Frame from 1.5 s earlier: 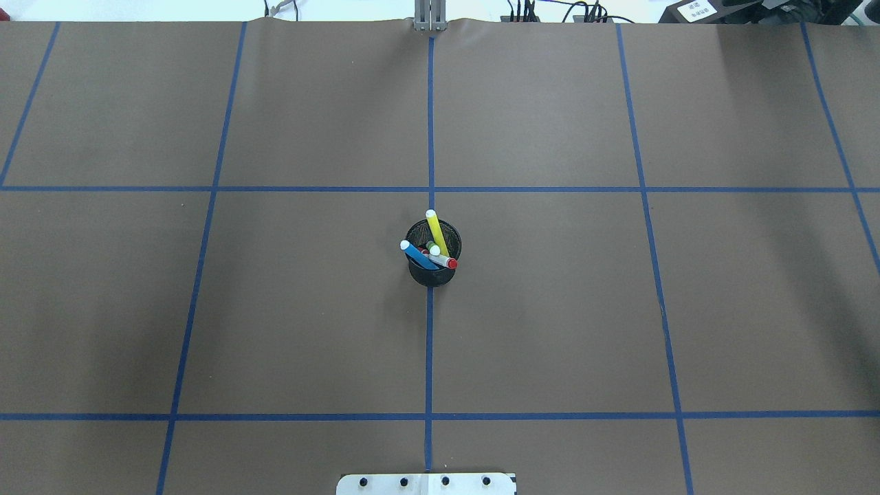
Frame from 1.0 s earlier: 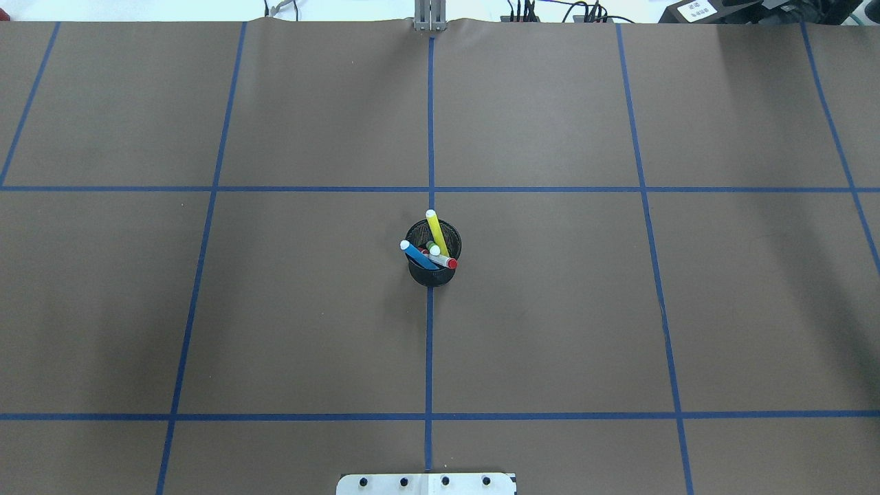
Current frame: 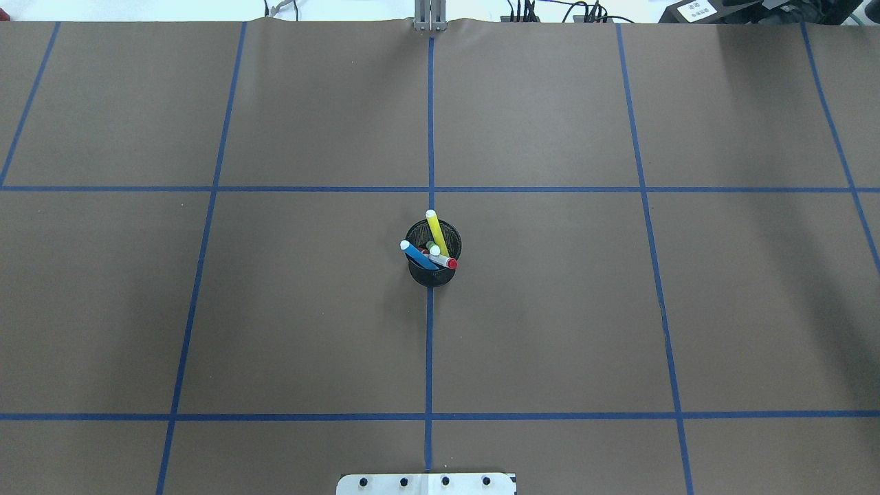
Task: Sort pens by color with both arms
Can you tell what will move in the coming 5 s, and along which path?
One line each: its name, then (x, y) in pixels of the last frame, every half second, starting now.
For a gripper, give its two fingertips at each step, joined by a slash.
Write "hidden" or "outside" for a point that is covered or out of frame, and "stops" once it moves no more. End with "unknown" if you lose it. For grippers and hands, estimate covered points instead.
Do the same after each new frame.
robot's left gripper: outside outside (43, 80)/(96, 83) (158, 119)/(214, 122) (262, 160)/(319, 166) (351, 184)/(405, 197) (385, 213)/(425, 224) (392, 228)/(424, 238) (393, 233)/(421, 242) (395, 241)/(422, 250) (396, 243)/(418, 250)
robot's right gripper: outside outside (870, 131)/outside (831, 126)/outside (824, 126)/(878, 117) stops

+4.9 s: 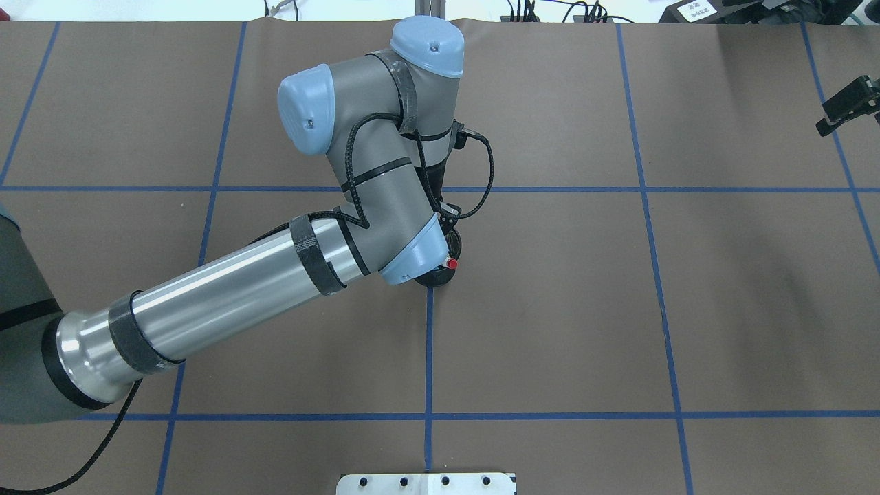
blue pen: hidden hidden hidden hidden (408, 237) (404, 212) (406, 166) (417, 133) hidden hidden hidden
robot's left gripper: (395, 243)/(419, 250) (398, 244)/(417, 250) (405, 245)/(416, 248) (404, 247)/(415, 250) (393, 236)/(404, 240) (377, 195)/(389, 198) (379, 155)/(392, 155) (403, 118)/(415, 115) (464, 107)/(475, 102) (513, 114)/(522, 109) (519, 130)/(527, 124)

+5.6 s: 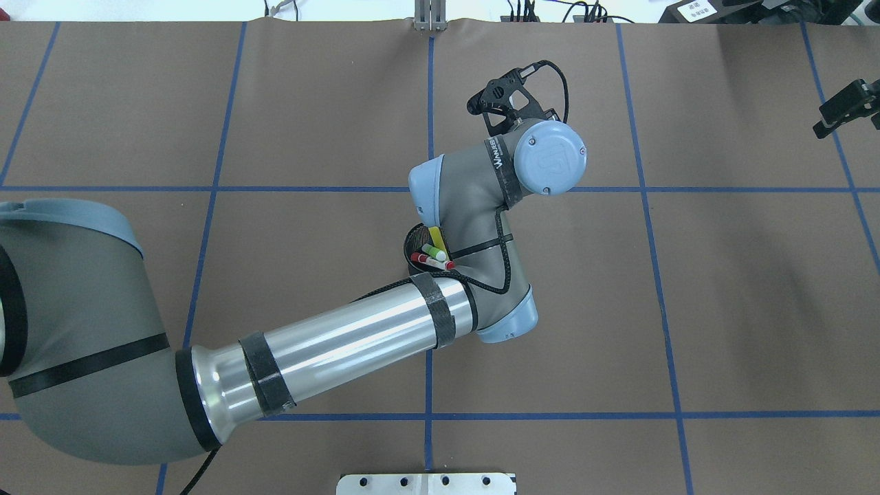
robot's left gripper: (508, 137)/(516, 132) (507, 149)/(518, 143) (502, 153)/(544, 135) (484, 140)/(536, 128) (384, 125)/(441, 122) (238, 114)/(297, 124) (116, 98)/(171, 119) (74, 93)/(128, 118) stops
robot's right gripper: (819, 133)/(873, 125) (818, 134)/(871, 125) (813, 132)/(866, 123) (792, 121)/(846, 113) (765, 118)/(819, 111) (687, 128)/(743, 129) (594, 162)/(651, 179) (520, 211)/(570, 243) (482, 238)/(523, 278) (464, 247)/(492, 283) (451, 239)/(481, 282)

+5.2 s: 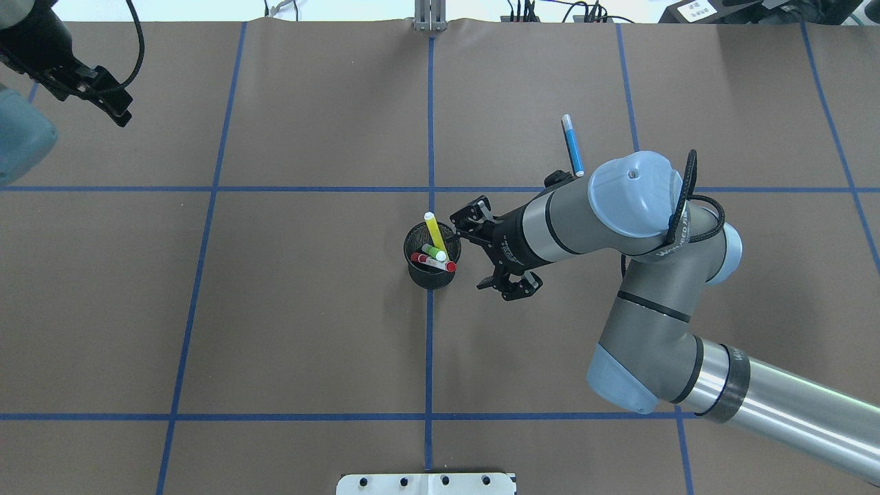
red and white marker: (435, 263) (435, 263) (435, 263) (435, 263) (434, 262) (430, 258) (430, 244) (450, 212) (478, 184) (511, 162) hidden
green pen: (435, 253) (435, 253) (435, 253) (435, 253) (434, 253) (429, 250) (423, 244) (422, 238) (412, 253) (414, 261) (414, 261)
robot's right gripper: (451, 240)/(480, 282) (452, 244)/(475, 279) (449, 250)/(464, 274) (446, 255)/(459, 276) (447, 259)/(455, 272) (442, 258)/(447, 267) (445, 241)/(451, 251) (474, 203)/(480, 214) (500, 174)/(507, 185) (529, 156)/(538, 164) (549, 138)/(558, 143)

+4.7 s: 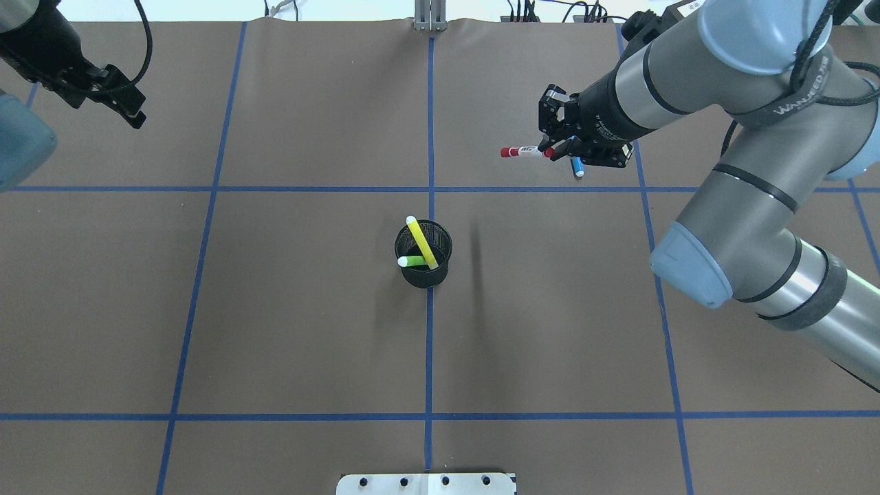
red and white marker: (528, 151) hidden hidden (535, 131) (538, 138) (533, 142) (520, 144) (521, 145) (528, 146) stops
robot's left gripper: (83, 104)/(139, 123) (84, 104)/(141, 123) (86, 102)/(142, 121) (88, 101)/(144, 121) (95, 109)/(150, 128) (97, 111)/(152, 130) (98, 112)/(153, 131) (118, 119)/(174, 135) (190, 149)/(247, 156) (262, 178)/(318, 188) (316, 191)/(369, 201)
robot's right gripper: (542, 148)/(551, 155) (546, 125)/(556, 129) (548, 111)/(557, 114) (538, 122)/(547, 124) (540, 136)/(549, 138) (540, 144)/(549, 146) (521, 142)/(563, 148) (521, 122)/(571, 129) (547, 95)/(598, 105) (591, 76)/(643, 85) (628, 63)/(682, 70)

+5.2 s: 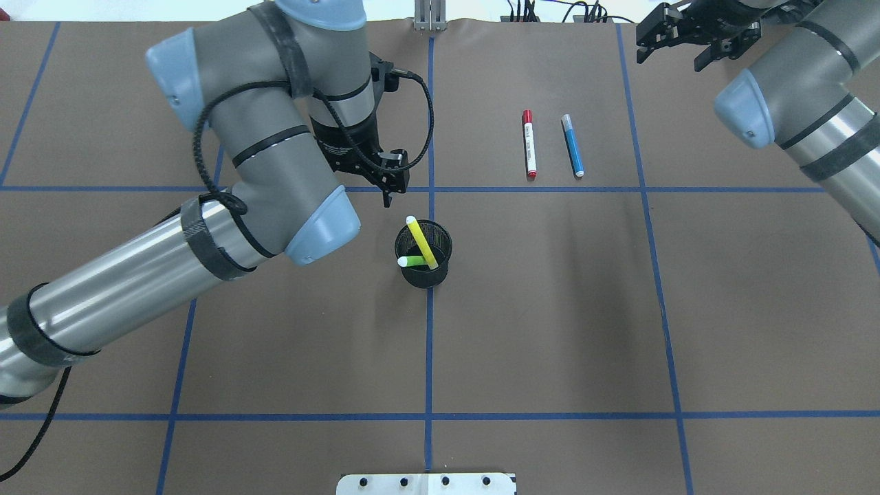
green pen: (414, 261) (414, 261) (414, 261) (414, 261) hidden hidden hidden (390, 218) (412, 170) (444, 136) hidden
robot's left gripper: (334, 192)/(386, 203) (368, 217)/(414, 228) (381, 244)/(419, 254) (388, 257)/(420, 266) (393, 266)/(415, 272) (401, 268)/(411, 271) (398, 267)/(409, 270) (386, 227)/(399, 229) (407, 176)/(419, 176) (446, 143)/(457, 141) (479, 124)/(489, 123)
robot's right gripper: (640, 60)/(693, 66) (668, 59)/(720, 63) stops

